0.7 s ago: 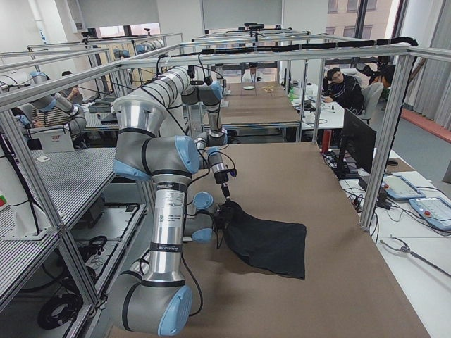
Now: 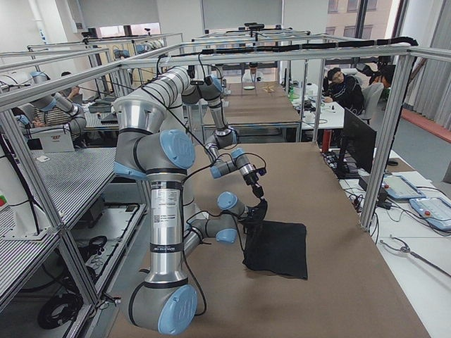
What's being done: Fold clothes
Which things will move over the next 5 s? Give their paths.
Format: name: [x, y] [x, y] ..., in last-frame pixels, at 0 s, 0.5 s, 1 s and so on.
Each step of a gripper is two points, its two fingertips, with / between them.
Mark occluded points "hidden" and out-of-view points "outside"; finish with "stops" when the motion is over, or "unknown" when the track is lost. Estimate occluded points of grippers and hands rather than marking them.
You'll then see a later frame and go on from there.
left gripper: [252, 234]/[254, 234] [262, 239]/[264, 239] [271, 243]/[273, 243] [269, 241]/[273, 240] [269, 239]/[274, 238] [272, 241]/[279, 241] [288, 254]/[294, 254] [308, 270]/[314, 271] [320, 280]/[326, 282] outside outside
right gripper: [262, 201]/[264, 200] [274, 204]/[276, 203] [285, 206]/[287, 205] [290, 201]/[294, 200] [294, 196]/[301, 196] [295, 191]/[303, 191] [297, 187]/[304, 187] [299, 184]/[306, 184] [298, 177]/[305, 177] [294, 163]/[301, 163] [291, 150]/[297, 149]

